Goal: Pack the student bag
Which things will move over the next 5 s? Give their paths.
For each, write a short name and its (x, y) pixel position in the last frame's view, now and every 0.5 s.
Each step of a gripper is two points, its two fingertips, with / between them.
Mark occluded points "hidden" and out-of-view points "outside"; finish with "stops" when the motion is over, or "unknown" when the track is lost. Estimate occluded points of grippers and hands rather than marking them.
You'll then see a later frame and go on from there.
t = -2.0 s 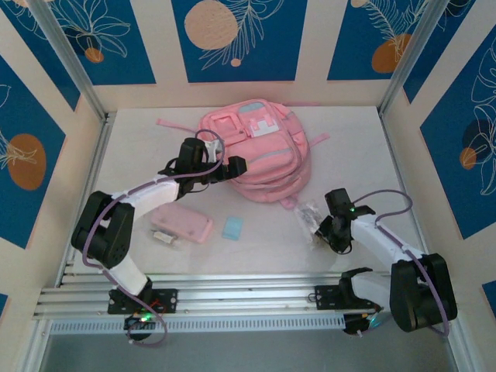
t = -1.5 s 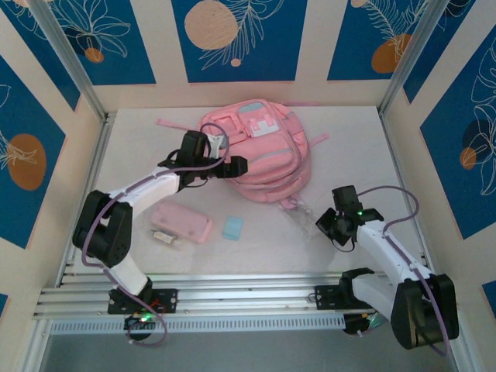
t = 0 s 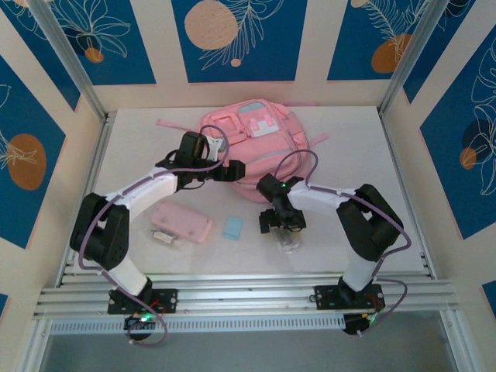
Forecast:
clear plastic packet: (284, 229) (284, 229) (284, 229) (305, 208) (310, 198) (316, 188) (308, 170) (269, 148) hidden hidden hidden
robot's left gripper: (226, 170)/(245, 170) (224, 170)/(243, 171) (223, 165)/(243, 167) (243, 154)/(261, 167) (254, 163)/(267, 180) (260, 168)/(260, 168) (254, 140)/(254, 140) (256, 133)/(256, 133) (257, 131)/(257, 131) (256, 131)/(256, 131) (223, 144)/(244, 142)
robot's right gripper: (269, 230)/(294, 227) (276, 229)/(286, 228) (278, 230)/(286, 229) (304, 205)/(305, 205) (318, 195)/(318, 195) (318, 190)/(319, 190) (309, 171)/(309, 171) (265, 148)/(266, 149) (249, 136)/(251, 143) (265, 151)/(273, 165) (230, 205)/(248, 205)

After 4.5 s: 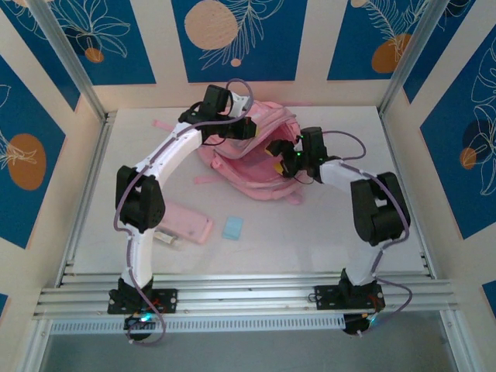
pink pencil case: (181, 222) (181, 222) (181, 222) (177, 221) (185, 217) (206, 217) (207, 217) (207, 218) (211, 211) (247, 176) (315, 164)
robot's left gripper: (256, 131)/(256, 131) (225, 144)/(245, 142) (170, 176)/(188, 162) (161, 178)/(176, 162) (160, 177)/(176, 161) (165, 181)/(180, 165) (168, 191)/(184, 175) (169, 194)/(185, 178) (168, 191)/(184, 175) (192, 162)/(213, 156) (247, 157)/(266, 169)
robot's right gripper: (265, 151)/(273, 164) (230, 204)/(249, 205) (192, 232)/(211, 217) (182, 234)/(197, 213) (191, 228)/(205, 205) (211, 232)/(228, 211) (211, 228)/(228, 208) (210, 236)/(227, 215) (210, 232)/(226, 214) (240, 193)/(264, 186) (308, 175)/(331, 185)

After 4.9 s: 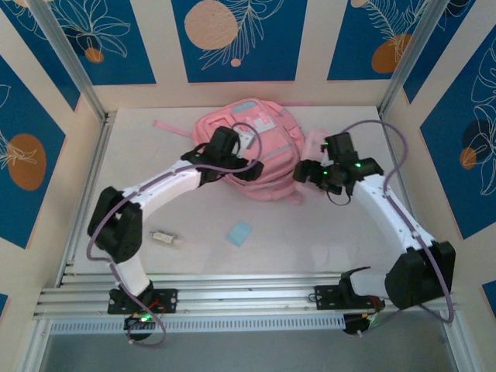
pink pencil case: (313, 163) (322, 167) (330, 172) (305, 167) (273, 160) hidden hidden hidden hidden hidden hidden
robot's left gripper: (238, 157)/(259, 167) (251, 163)/(266, 178) (259, 171)/(259, 171) (253, 142)/(253, 142) (259, 135)/(260, 135) (260, 132)/(260, 132) (259, 136)/(259, 136) (245, 136)/(253, 134) (204, 164)/(218, 162) (216, 162)/(225, 161) (220, 172)/(226, 171)
robot's right gripper: (298, 176)/(321, 183) (319, 182)/(340, 195) (316, 181)/(336, 194) (291, 186)/(311, 195) (260, 154)/(279, 165) (256, 157)/(275, 169) (246, 152)/(256, 159) (264, 167)/(282, 176) (286, 181)/(306, 192) (284, 173)/(302, 184) (283, 173)/(301, 184)

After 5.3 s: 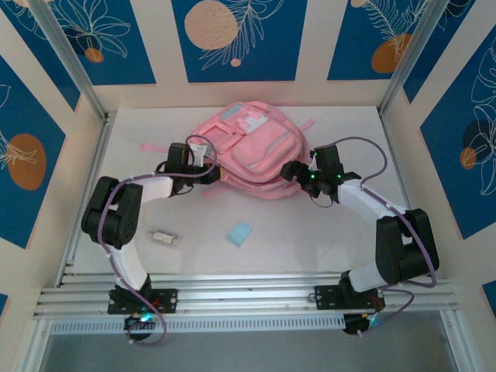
robot's left gripper: (222, 172)/(223, 172) (224, 175)/(225, 175) (248, 188)/(249, 188) (246, 178)/(257, 179) (219, 171)/(232, 166) (219, 172)/(231, 167) (220, 171)/(230, 166) (218, 161)/(228, 156) (207, 172)/(218, 164) (229, 170)/(230, 169) (226, 167)/(226, 166)
robot's right gripper: (283, 173)/(301, 184) (279, 176)/(296, 187) (274, 174)/(292, 184) (272, 176)/(293, 184) (250, 188)/(265, 190) (238, 188)/(248, 190) (247, 188)/(248, 188) (251, 191)/(251, 191) (240, 193)/(241, 193) (232, 195)/(232, 195) (270, 194)/(270, 194)

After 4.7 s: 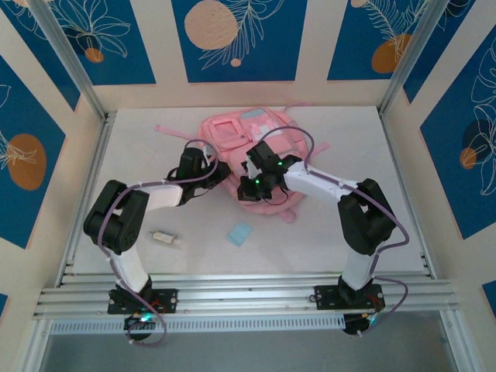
pink backpack: (255, 159) (252, 159) (247, 158) (244, 158) (243, 157) (243, 157) stops
robot's left gripper: (230, 169)/(230, 168) (220, 162)/(220, 161) (198, 170)/(211, 161) (205, 181)/(215, 171) (213, 173)/(213, 173) (213, 172)/(213, 172) (213, 171)/(213, 171) (212, 170)/(213, 170) (202, 172)/(211, 168) (194, 187)/(206, 182) (199, 198)/(207, 194)
robot's right gripper: (239, 199)/(240, 199) (286, 187)/(287, 187) (249, 189)/(250, 189) (226, 191)/(227, 191) (258, 196)/(258, 196) (280, 174)/(280, 174) (282, 173)/(282, 173) (284, 171)/(284, 171) (273, 164)/(285, 162) (242, 168)/(262, 167) (236, 168)/(256, 170)

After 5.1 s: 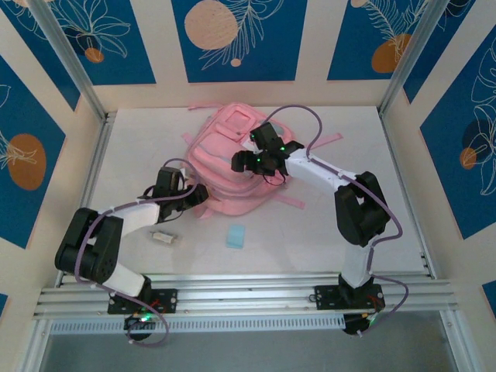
robot's left gripper: (200, 197)/(208, 193) (200, 195)/(207, 192) (201, 195)/(208, 192) (201, 195)/(209, 192) (202, 195)/(209, 191) (203, 195)/(212, 191) (202, 193)/(213, 192) (228, 190)/(242, 193) (228, 186)/(243, 190) (231, 187)/(246, 189) (236, 188)/(246, 188)
robot's right gripper: (236, 167)/(256, 169) (231, 176)/(252, 180) (244, 167)/(264, 169) (237, 173)/(256, 171) (237, 182)/(250, 180) (221, 198)/(237, 197) (253, 181)/(269, 185) (252, 168)/(259, 173) (252, 167)/(252, 167) stops

